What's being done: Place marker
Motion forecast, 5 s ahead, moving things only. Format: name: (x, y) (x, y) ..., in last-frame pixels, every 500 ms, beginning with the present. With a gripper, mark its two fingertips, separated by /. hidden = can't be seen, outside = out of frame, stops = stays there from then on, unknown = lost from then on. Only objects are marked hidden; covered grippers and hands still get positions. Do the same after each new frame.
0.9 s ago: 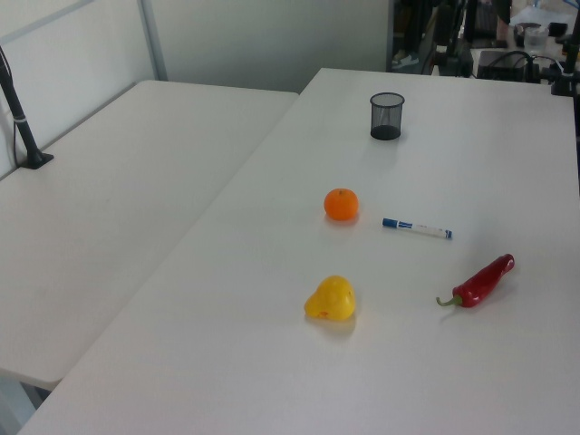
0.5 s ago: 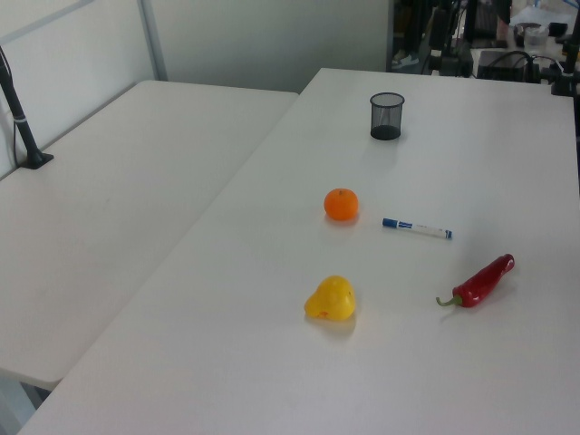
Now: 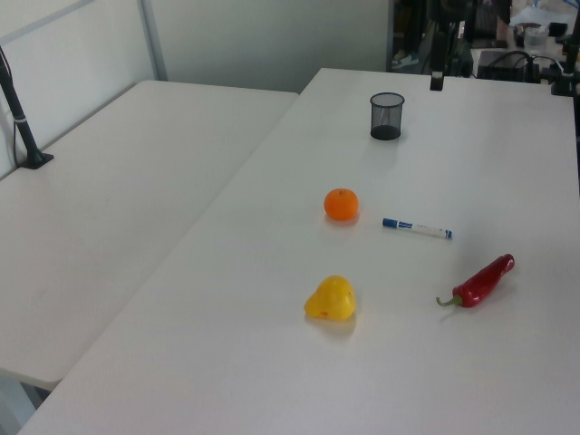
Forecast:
blue and white marker: (417, 228) (417, 228) (417, 228) (417, 228) (417, 228) (417, 228) (417, 228) (417, 227) (415, 220) (410, 187) (406, 130)
gripper: (444, 75)/(436, 89) (426, 116)/(421, 133) (413, 159)/(407, 180) (413, 187)/(407, 210) (412, 209)/(409, 226) (414, 214)/(412, 231) (413, 220)/(412, 233) (413, 225)/(413, 230) (412, 220)/(412, 225) (407, 187)/(405, 192) (401, 129)/(398, 132)

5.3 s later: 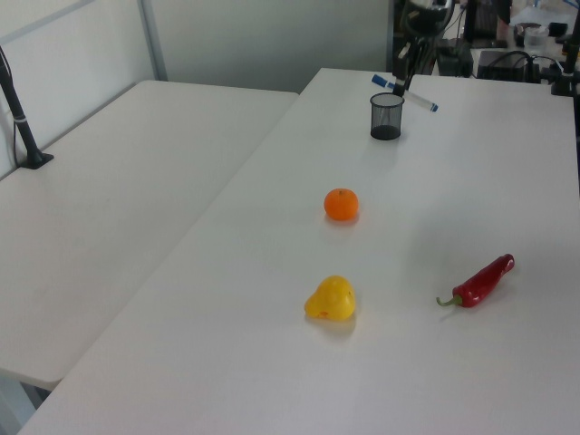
blue and white marker: (404, 93) (402, 53) (392, 36) (389, 39) (389, 52) (386, 73) (384, 92) (382, 111) (386, 109) stops
gripper: (401, 93)/(398, 96) (401, 51)/(397, 53) (389, 32)/(384, 33) (389, 32)/(385, 33) (390, 48)/(386, 49) (387, 70)/(383, 71) (385, 77)/(381, 79) (392, 73)/(376, 80) (397, 68)/(374, 78) (406, 56)/(382, 64) (436, 44)/(413, 52)

